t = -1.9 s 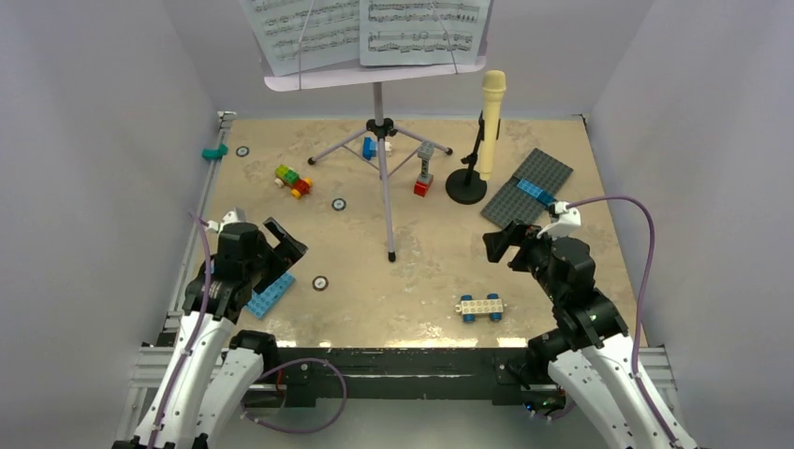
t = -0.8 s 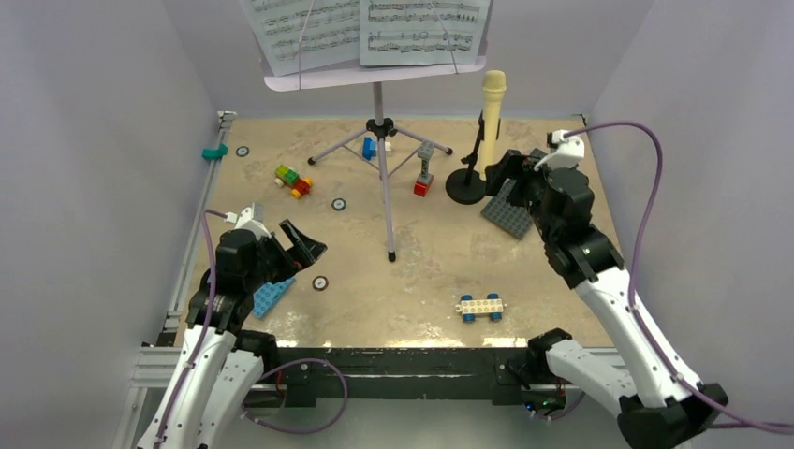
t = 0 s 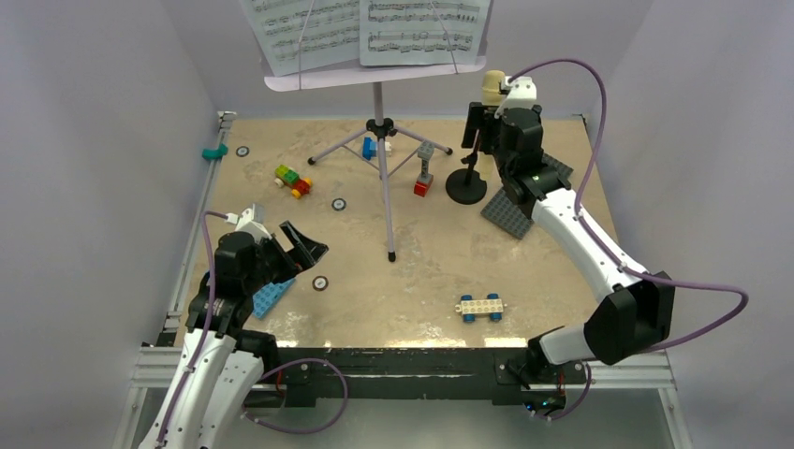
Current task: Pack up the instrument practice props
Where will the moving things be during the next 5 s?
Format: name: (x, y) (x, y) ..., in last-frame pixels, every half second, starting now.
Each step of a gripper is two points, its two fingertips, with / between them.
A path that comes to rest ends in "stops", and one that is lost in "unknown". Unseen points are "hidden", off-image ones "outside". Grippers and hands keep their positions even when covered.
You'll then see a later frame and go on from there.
cream toy microphone: (491, 123) (491, 123) (484, 144) (466, 185) (443, 226) (411, 234) (409, 235) (421, 234) stops
black round-base microphone stand: (469, 171) (469, 171) (462, 191) (446, 238) (428, 281) (409, 275) stops
robot's left gripper: (301, 259)/(326, 247) (301, 260)/(325, 247) (293, 260)/(319, 245) (291, 247)/(316, 232) (308, 234)/(331, 231) (324, 234)/(342, 244) (334, 234)/(349, 245) (336, 228)/(351, 240) (353, 227)/(365, 244) (378, 217)/(386, 243) (396, 216)/(401, 246)
robot's right gripper: (470, 124)/(508, 124) (479, 126)/(497, 126) (492, 143)/(509, 143) (485, 191)/(501, 186) (433, 238)/(440, 222) (404, 248)/(408, 229) (404, 250)/(408, 232) (411, 251)/(419, 229) (415, 258)/(433, 220) (436, 265)/(456, 228) (440, 274)/(459, 237)

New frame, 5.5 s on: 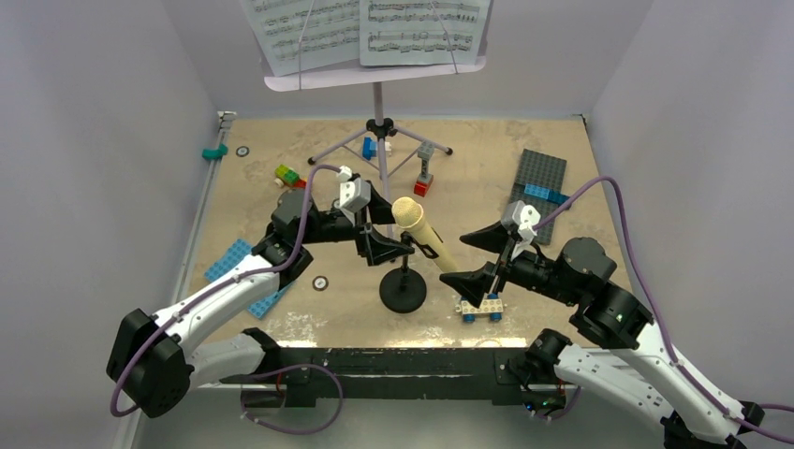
cream toy microphone: (424, 233) (423, 228) (410, 225) (395, 217) (379, 206) stops
black round-base microphone stand: (404, 277) (405, 277) (393, 278) (384, 273) (376, 266) stops
robot's left gripper: (411, 220)/(414, 248) (417, 231)/(418, 241) (403, 232)/(406, 241) (368, 218)/(375, 224) stops
robot's right gripper: (439, 274)/(458, 237) (439, 274)/(458, 238) (438, 273)/(457, 237) (429, 258)/(454, 237) (403, 269)/(422, 254) (388, 273)/(401, 263) (376, 264)/(384, 257) (380, 264)/(382, 262) (381, 264)/(381, 263) (380, 263)/(381, 261) (379, 272)/(386, 261)

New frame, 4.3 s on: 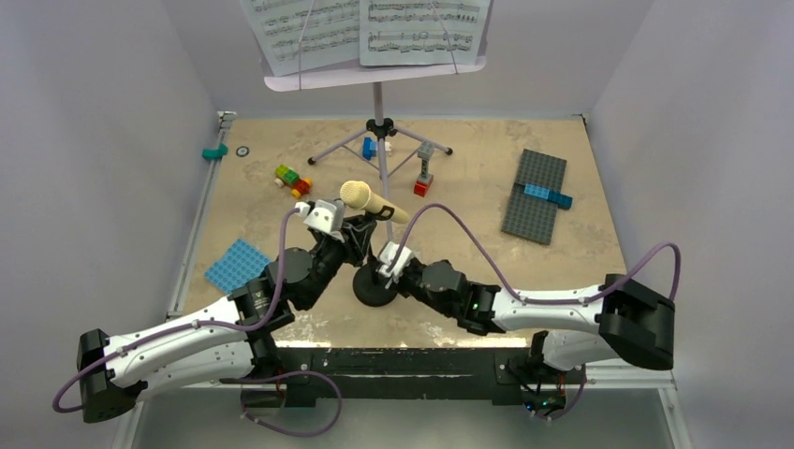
cream toy microphone: (372, 202) (374, 204) (375, 205) (375, 205) (374, 207) (373, 208) (374, 210) (377, 210) (381, 210) stops
robot's left gripper: (367, 218)/(376, 222) (368, 220)/(376, 224) (368, 221)/(377, 224) (370, 221)/(379, 225) (370, 223)/(379, 227) (369, 225)/(378, 229) (371, 228)/(380, 231) (371, 228)/(380, 231) (378, 228)/(387, 231) (384, 229)/(394, 232) (385, 229)/(394, 232)
robot's right gripper: (379, 263)/(380, 262) (380, 264)/(380, 264) (374, 283)/(395, 256) (385, 283)/(400, 270) (378, 272)/(389, 272) (376, 272)/(383, 275) (375, 270)/(383, 273) (378, 269)/(382, 271) (384, 272)/(389, 267) (389, 272)/(396, 264) (387, 292)/(408, 264)

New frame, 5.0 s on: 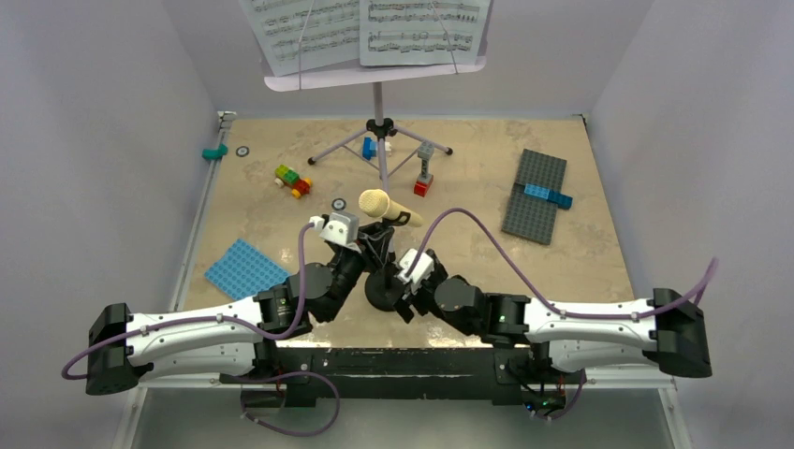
cream toy microphone: (387, 208) (391, 208) (392, 208) (394, 210) (401, 212) (403, 225) (398, 246) stops
black round-base microphone stand: (387, 269) (388, 270) (388, 270) (390, 271) (396, 272) (398, 277) (398, 284) stops
robot's left gripper: (385, 229)/(394, 232) (387, 228)/(397, 231) (388, 229)/(397, 232) (388, 229)/(397, 232) (397, 231)/(406, 235) (400, 231)/(409, 235) (397, 259)/(406, 263) (395, 260)/(405, 265) (387, 260)/(409, 272) (379, 269)/(399, 284) (396, 266)/(407, 275)
robot's right gripper: (388, 292)/(409, 265) (397, 279)/(413, 270) (394, 278)/(402, 274) (395, 272)/(396, 272) (404, 272)/(405, 271) (406, 269)/(407, 268) (405, 275)/(425, 253) (416, 275)/(442, 254) (423, 276)/(448, 257) (417, 272)/(438, 252) (409, 260)/(427, 239)

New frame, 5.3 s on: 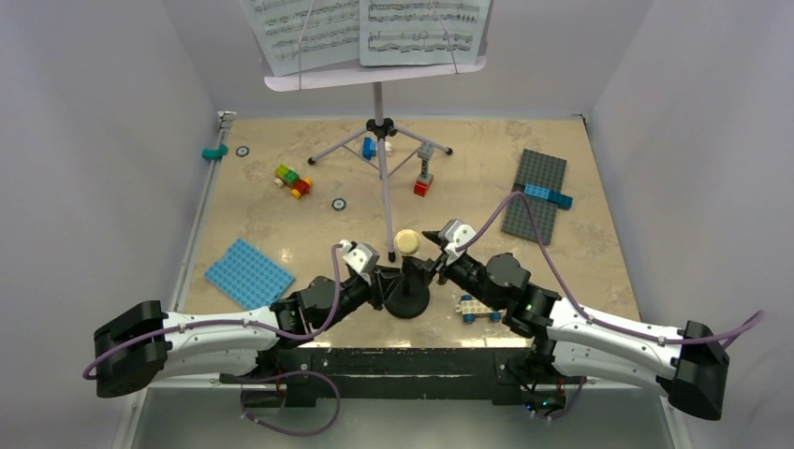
cream toy microphone: (407, 247) (414, 246) (416, 248) (416, 248) (417, 248) (411, 254) (408, 260) (409, 257) (417, 250) (447, 234) (461, 241)
robot's left gripper: (400, 268)/(404, 271) (392, 263)/(407, 276) (395, 258)/(414, 274) (404, 249)/(425, 263) (414, 253)/(422, 258) (410, 260)/(417, 265) (410, 269)/(416, 276) (410, 271)/(417, 278) (413, 268)/(419, 275) (413, 268)/(419, 275) (405, 265)/(422, 283)
robot's right gripper: (403, 255)/(421, 233) (402, 251)/(423, 228) (417, 260)/(441, 237) (429, 269)/(454, 248) (432, 273)/(457, 253) (418, 268)/(440, 245) (402, 263)/(420, 240) (402, 254)/(411, 241) (410, 247)/(420, 236) (442, 217)/(456, 209) (450, 237)/(463, 229)

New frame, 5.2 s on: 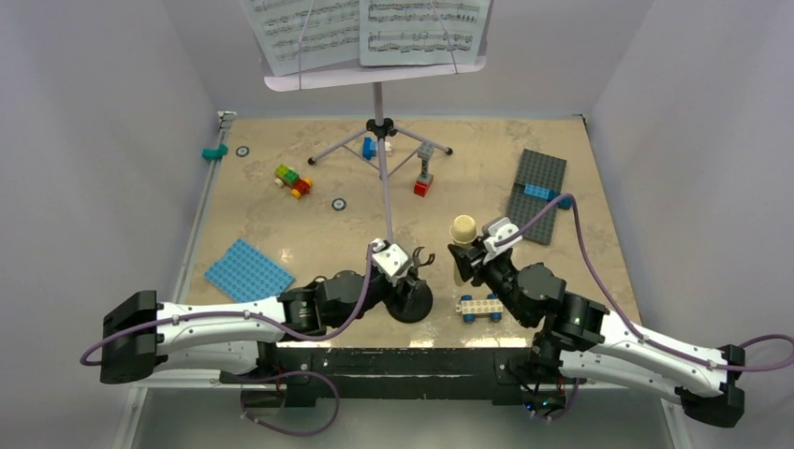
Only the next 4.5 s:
cream toy microphone: (463, 247) (465, 262) (466, 272) (467, 276) (469, 279) (466, 280) (458, 284) (454, 287) stops
black round-base microphone stand: (411, 293) (411, 293) (411, 293) (412, 293) (399, 280) (336, 252) (277, 229) (256, 215) (253, 210) (252, 207)
robot's left gripper: (405, 258)/(425, 279) (387, 272)/(407, 291) (399, 282)/(415, 301) (417, 280)/(423, 288) (403, 273)/(407, 277) (321, 232)/(327, 232) (261, 222)/(266, 220) (240, 201)/(245, 199) (244, 191)/(249, 189) (247, 190)/(252, 188)
robot's right gripper: (451, 243)/(464, 235) (456, 259)/(468, 251) (453, 269)/(464, 261) (456, 272)/(466, 264) (457, 273)/(468, 265) (454, 272)/(465, 264) (444, 279)/(454, 270) (441, 285)/(450, 276) stops

